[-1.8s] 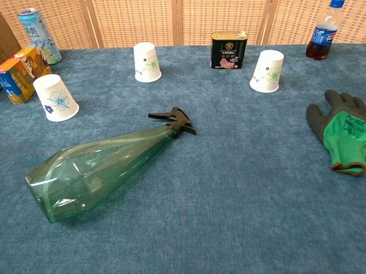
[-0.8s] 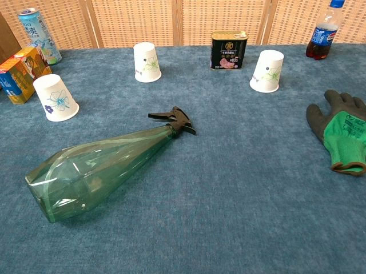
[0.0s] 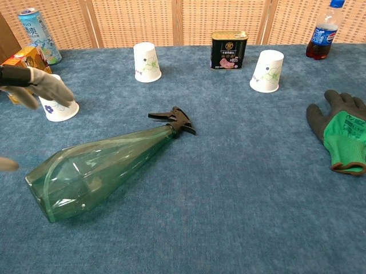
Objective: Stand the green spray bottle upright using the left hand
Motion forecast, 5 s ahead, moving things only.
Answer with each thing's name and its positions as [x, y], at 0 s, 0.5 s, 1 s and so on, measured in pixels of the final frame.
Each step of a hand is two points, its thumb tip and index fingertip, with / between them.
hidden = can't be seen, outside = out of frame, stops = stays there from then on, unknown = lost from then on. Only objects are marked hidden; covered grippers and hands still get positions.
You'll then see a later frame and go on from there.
green spray bottle: [103, 167] [103, 167] [114, 158] [115, 155] [115, 153] [115, 153] [115, 153] [115, 153] [114, 154] [109, 133] [87, 96]
left robot hand: [17, 166]/[73, 100] [41, 184]/[94, 110] [43, 179]/[90, 114] [40, 148]/[81, 82] [48, 129]/[84, 65] [99, 155]/[132, 101] [126, 167]/[155, 116] [141, 174]/[166, 130] [149, 176]/[170, 141] [150, 148]/[165, 116] [131, 97]/[137, 58]

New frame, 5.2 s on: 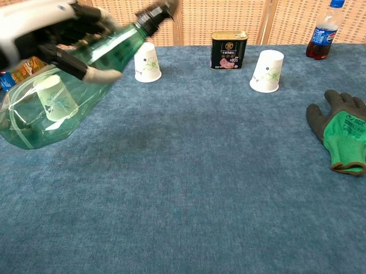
green spray bottle: [75, 82] [61, 87] [72, 84] [83, 93] [81, 109] [69, 119] [67, 122] [66, 124] [50, 131] [42, 131] [46, 129]
left robot hand: [121, 75]/[122, 33] [92, 61]/[84, 19] [91, 53]/[76, 12] [97, 65]/[83, 23] [94, 89]/[86, 43] [64, 77]/[64, 40] [44, 63]/[51, 34] [37, 54]/[47, 27] [3, 57]/[24, 26] [0, 63]/[3, 27] outside

